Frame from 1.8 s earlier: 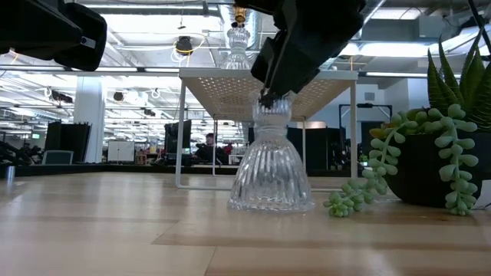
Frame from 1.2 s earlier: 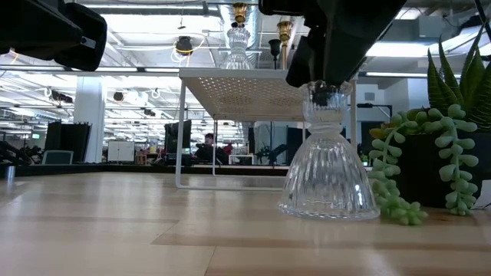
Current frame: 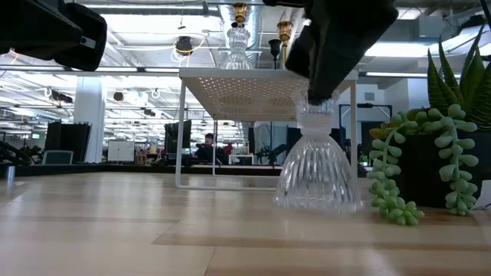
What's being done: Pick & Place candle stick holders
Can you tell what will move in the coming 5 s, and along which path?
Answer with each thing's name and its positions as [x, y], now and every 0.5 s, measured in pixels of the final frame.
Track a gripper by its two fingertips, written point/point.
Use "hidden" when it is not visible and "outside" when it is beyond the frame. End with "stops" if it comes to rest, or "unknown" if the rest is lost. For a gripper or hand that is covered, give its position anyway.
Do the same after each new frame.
clear ribbed glass candlestick holder: [318, 159] [315, 126] [295, 84] [292, 28] [287, 41] [290, 52] [292, 54] [294, 55] stops
robot's right gripper: [324, 108]/[324, 109] [315, 65]/[315, 65] [306, 33]/[306, 33] outside [294, 6]/[294, 6] [294, 27]/[294, 27] [300, 36]/[300, 36] [298, 35]/[298, 35] [296, 34]/[296, 35] [292, 32]/[290, 34] [289, 30]/[287, 33]

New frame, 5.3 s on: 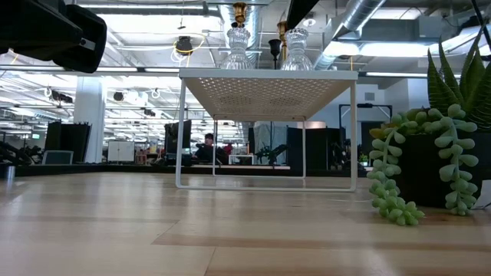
robot's left gripper: [91, 54]/[90, 54] [91, 54]/[90, 54] [91, 54]/[90, 54] [86, 52]/[85, 52] [85, 52]/[84, 52] [103, 38]/[102, 38] outside [189, 30]/[189, 30] [185, 18]/[184, 17] stops
robot's right gripper: [289, 30]/[287, 33] [284, 27]/[282, 30] [283, 25]/[281, 28] [293, 12]/[289, 16] outside outside outside outside [374, 15]/[374, 15] outside outside

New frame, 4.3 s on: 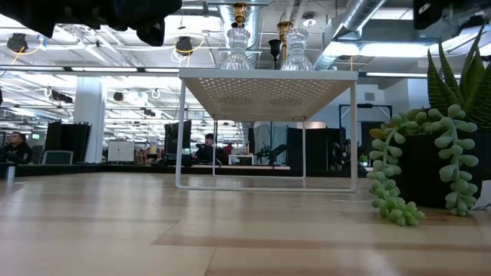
robot's left gripper: [184, 16]/[183, 16] [183, 17]/[183, 16] [183, 21]/[183, 21] [182, 25]/[182, 24] [182, 25]/[182, 25] [182, 26]/[182, 26] [182, 26]/[181, 26] [182, 26]/[181, 26] [167, 26]/[167, 26] outside outside
robot's right gripper: outside outside [417, 1]/[417, 1] [402, 56]/[402, 56] [414, 60]/[414, 60] [419, 52]/[419, 52] stops

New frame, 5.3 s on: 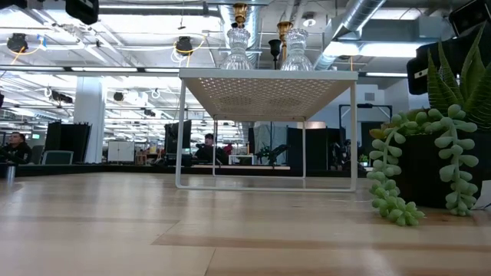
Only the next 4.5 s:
robot's left gripper: outside [97, 35]/[96, 35] [98, 59]/[97, 59] stops

